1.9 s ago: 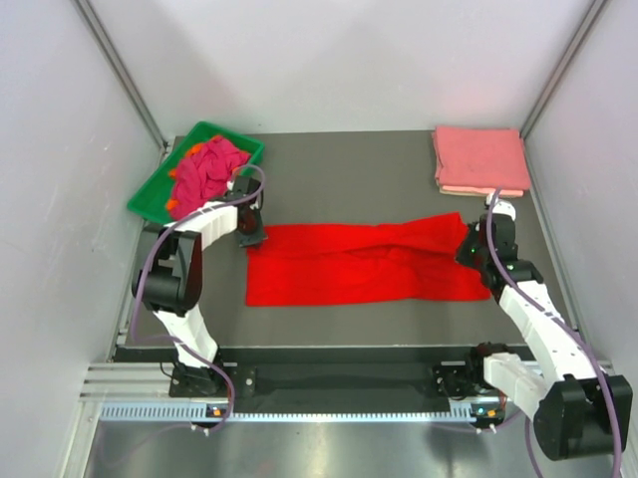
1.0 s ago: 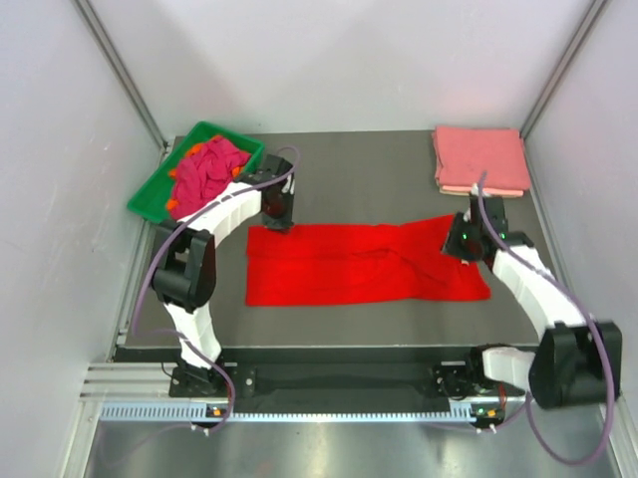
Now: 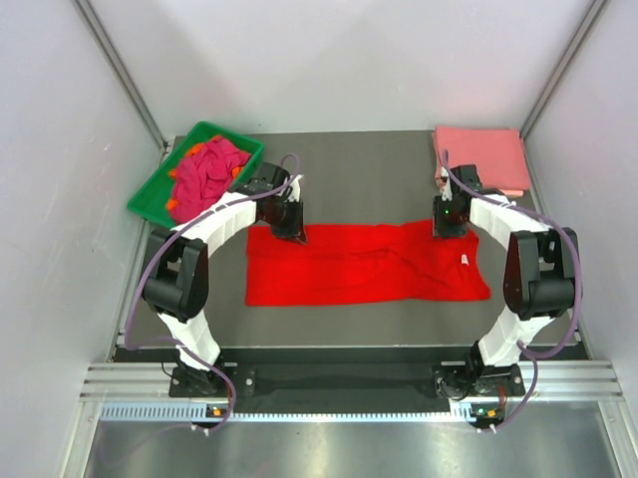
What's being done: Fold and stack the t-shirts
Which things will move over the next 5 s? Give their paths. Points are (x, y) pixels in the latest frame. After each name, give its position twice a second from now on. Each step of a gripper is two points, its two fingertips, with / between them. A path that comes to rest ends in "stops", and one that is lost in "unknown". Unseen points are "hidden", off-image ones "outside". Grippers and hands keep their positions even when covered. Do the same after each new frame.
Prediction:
robot's left gripper: (304, 242)/(306, 242) (303, 243)/(304, 243) (302, 244)/(304, 244) (323, 258)/(326, 258) (358, 272)/(363, 271) (388, 296)/(393, 296) (393, 287)/(400, 287) (397, 291)/(397, 291) (396, 288)/(396, 288) stops
robot's right gripper: (433, 237)/(442, 237) (430, 240)/(439, 242) (434, 240)/(434, 240) (399, 266)/(399, 266) (398, 269)/(406, 270) (450, 268)/(456, 271) (452, 295)/(461, 301) (454, 300)/(455, 301) (459, 290)/(459, 290) (459, 288)/(459, 288) (451, 303)/(451, 303)

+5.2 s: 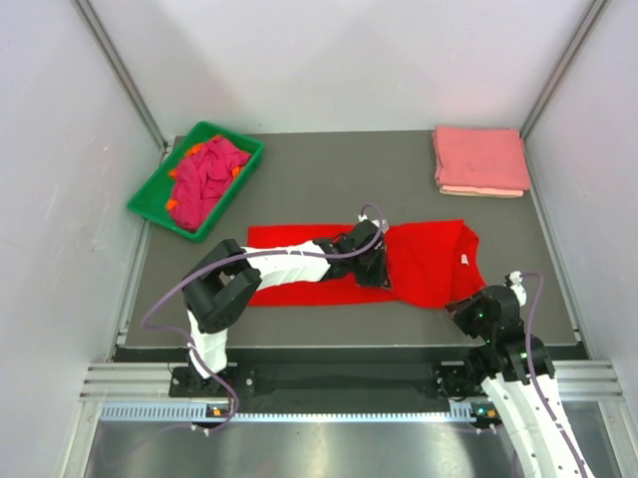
robot's left gripper: (391, 287)/(391, 287) (387, 290)/(387, 290) (383, 294)/(383, 294) (381, 297)/(381, 297) (388, 286)/(388, 286) (389, 265)/(389, 265) (389, 255)/(389, 255) (369, 247)/(372, 246) (354, 232)/(357, 232) (315, 233)/(318, 232) (317, 232)/(320, 232)
robot's right gripper: (448, 306)/(448, 306) (446, 311)/(446, 311) (452, 308)/(452, 308) (450, 309)/(450, 309) (451, 292)/(451, 292) (450, 274)/(450, 274) (449, 257)/(449, 257) (444, 244)/(449, 246) (454, 217)/(457, 219) (461, 231)/(464, 233) (464, 225)/(469, 227)

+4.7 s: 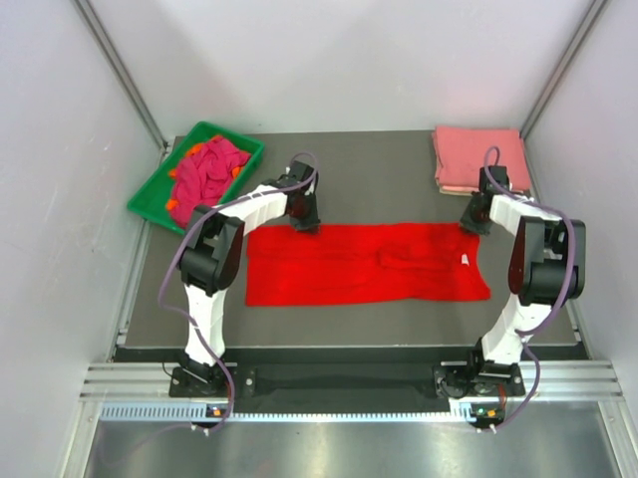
robot's left gripper: (313, 232)/(317, 232) (360, 231)/(363, 231) (397, 257)/(399, 257) (396, 256)/(397, 256) (389, 258)/(390, 258) (388, 257)/(389, 257) (385, 245)/(389, 246) (322, 275)/(326, 275) (295, 275)/(299, 275) (267, 290)/(271, 289) (255, 287)/(259, 285)
robot's right gripper: (464, 230)/(467, 232) (455, 220)/(461, 223) (432, 239)/(438, 241) (428, 243)/(435, 245) (431, 244)/(431, 244) (442, 240)/(442, 240) (438, 245)/(442, 246) (433, 272)/(435, 272) (448, 264)/(450, 264) (464, 286)/(464, 287) (465, 285)/(467, 286)

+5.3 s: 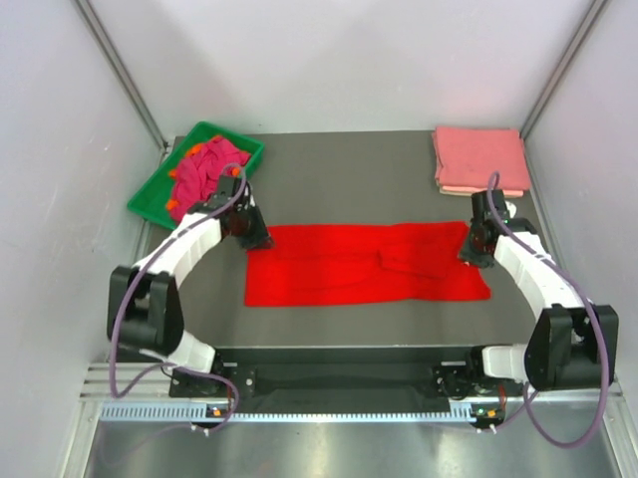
red t-shirt: (365, 263) (364, 263) (358, 265) (351, 267) stops
robot's left gripper: (271, 246)/(273, 245) (264, 248)/(264, 248) (250, 254)/(250, 254) (225, 262)/(225, 262) (212, 270)/(213, 269) (252, 237)/(253, 236) (292, 242)/(293, 241) (278, 243)/(279, 243) (269, 241)/(272, 241) (274, 231)/(277, 230) (273, 230)/(276, 229)
robot's right gripper: (466, 261)/(471, 263) (464, 251)/(469, 254) (457, 242)/(467, 247) (442, 223)/(451, 229) (434, 225)/(441, 230) (432, 218)/(440, 224) (417, 216)/(417, 217) (417, 227)/(417, 227) (423, 209)/(429, 213) (428, 215)/(435, 220) (430, 222)/(435, 225)

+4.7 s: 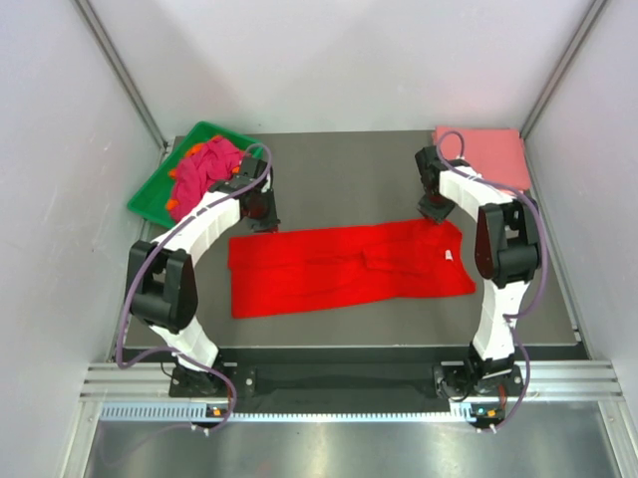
red t-shirt: (349, 266) (349, 265) (346, 260) (338, 249) (326, 236) (328, 234) (330, 232) (330, 232) (331, 232) (334, 234) (341, 237)
robot's left gripper: (274, 230)/(277, 230) (272, 229)/(275, 229) (265, 231)/(268, 230) (265, 226)/(268, 226) (287, 254)/(290, 253) (293, 280)/(296, 280) (300, 289)/(307, 291) (299, 302)/(308, 305) (301, 303)/(301, 303) (314, 311)/(314, 311) (350, 314)/(350, 314)
robot's right gripper: (430, 218)/(437, 223) (432, 222)/(432, 222) (422, 205)/(422, 205) (381, 172)/(381, 172) (364, 150)/(364, 150) (376, 130)/(385, 137) (413, 163)/(421, 169) (421, 185)/(429, 190) (428, 190)/(428, 190) (420, 173)/(420, 173) (420, 156)/(421, 156)

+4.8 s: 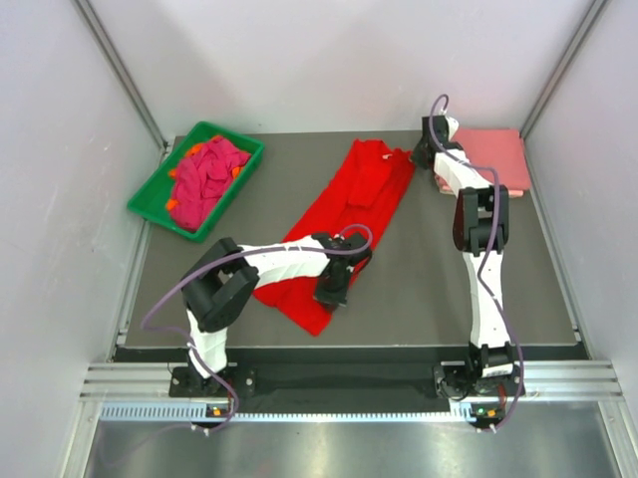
red t-shirt: (338, 236) (345, 238) (351, 239) (351, 239) (351, 239) (352, 240) (364, 246) (370, 252) stops
robot's left gripper: (332, 313)/(332, 313) (377, 306)/(381, 306) (297, 247)/(303, 247) (279, 279)/(285, 279) (277, 279)/(283, 280) (280, 282)/(288, 282) (300, 317)/(307, 317) (309, 328)/(316, 328) (314, 333)/(314, 333) (316, 334)/(317, 334) (309, 332)/(313, 332)
robot's right gripper: (416, 161)/(416, 161) (426, 143)/(432, 147) (387, 216)/(398, 221) (356, 310)/(368, 315) (349, 328)/(359, 331) (362, 331)/(362, 331) (401, 344)/(401, 344) (412, 348)/(418, 349) (383, 289)/(391, 291) (358, 221)/(365, 222) (394, 291)/(406, 293)

